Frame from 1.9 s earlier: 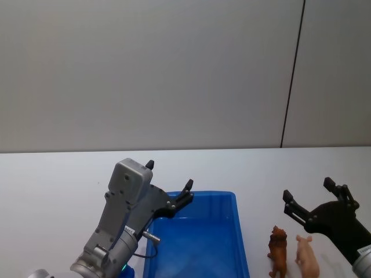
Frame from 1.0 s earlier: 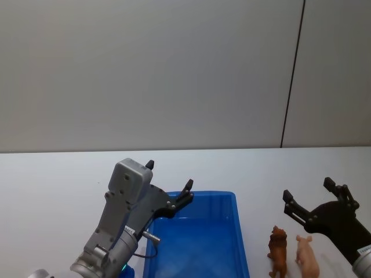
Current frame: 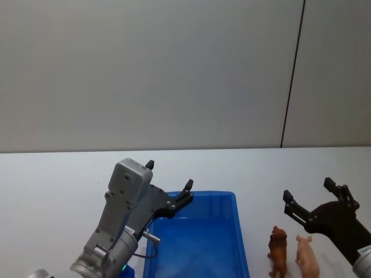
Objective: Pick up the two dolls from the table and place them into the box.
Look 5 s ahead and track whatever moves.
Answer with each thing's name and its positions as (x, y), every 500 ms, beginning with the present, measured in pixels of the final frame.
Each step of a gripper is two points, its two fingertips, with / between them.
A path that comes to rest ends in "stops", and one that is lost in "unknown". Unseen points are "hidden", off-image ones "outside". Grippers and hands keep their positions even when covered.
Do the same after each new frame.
pink toy pig: (307, 258) (307, 258) (307, 258) (307, 258) (307, 258) (308, 256) (310, 253) (312, 250) (302, 228) (268, 219) (221, 240)
robot's right gripper: (286, 194)/(324, 181) (294, 212)/(332, 201) (295, 240)/(333, 229) (294, 254)/(332, 243) (297, 261)/(336, 251) (295, 268)/(331, 258) (300, 267)/(321, 261) (306, 258)/(321, 254) (298, 237)/(313, 232) (263, 227)/(277, 221) (219, 234)/(231, 226)

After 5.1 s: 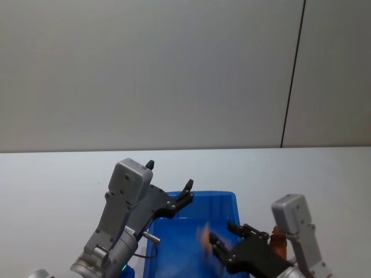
pink toy pig: (212, 246) (200, 271) (198, 276) stops
brown toy lion: (278, 251) (278, 251) (278, 251) (278, 251) (278, 251) (278, 251) (277, 251) (275, 244) (269, 228) (248, 212) (215, 219)
robot's right gripper: (212, 236)/(227, 226) (200, 240)/(228, 221) (220, 237)/(255, 218) (247, 244)/(285, 229) (261, 256)/(299, 244) (264, 263)/(302, 253) (267, 263)/(290, 257) (273, 260)/(284, 257) (270, 241)/(281, 238) (245, 223)/(256, 219) (222, 219)/(237, 213)

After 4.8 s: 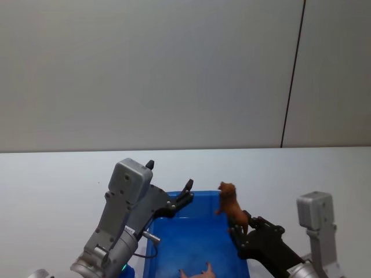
brown toy lion: (231, 206) (190, 238) stops
robot's left gripper: (151, 163)/(188, 181) (151, 163)/(188, 181) (151, 163)/(188, 181) (151, 163)/(188, 181) (148, 165)/(185, 183) (123, 181)/(161, 196) (100, 203)/(138, 216) (93, 225)/(129, 237) (91, 245)/(127, 258) (94, 254)/(129, 267) (105, 256)/(130, 265)
robot's right gripper: (231, 219)/(241, 215) (215, 220)/(240, 210) (227, 218)/(262, 207) (258, 216)/(296, 208) (270, 216)/(309, 209) (274, 216)/(314, 209) stops

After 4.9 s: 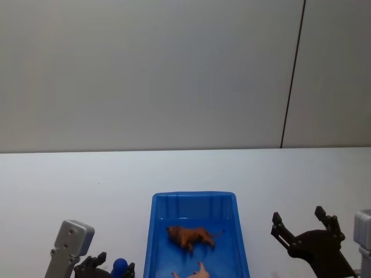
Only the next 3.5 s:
dark blue toy: (122, 271) (122, 258) (123, 244) (123, 231) (144, 214) (166, 222) (183, 259) (178, 264)
robot's left gripper: (103, 255)/(130, 266) (114, 262)/(125, 266) (116, 258)/(124, 261) (121, 220)/(127, 223) (144, 203)/(148, 205) (170, 203)/(178, 210) (176, 200)/(198, 219) (176, 198)/(205, 225)

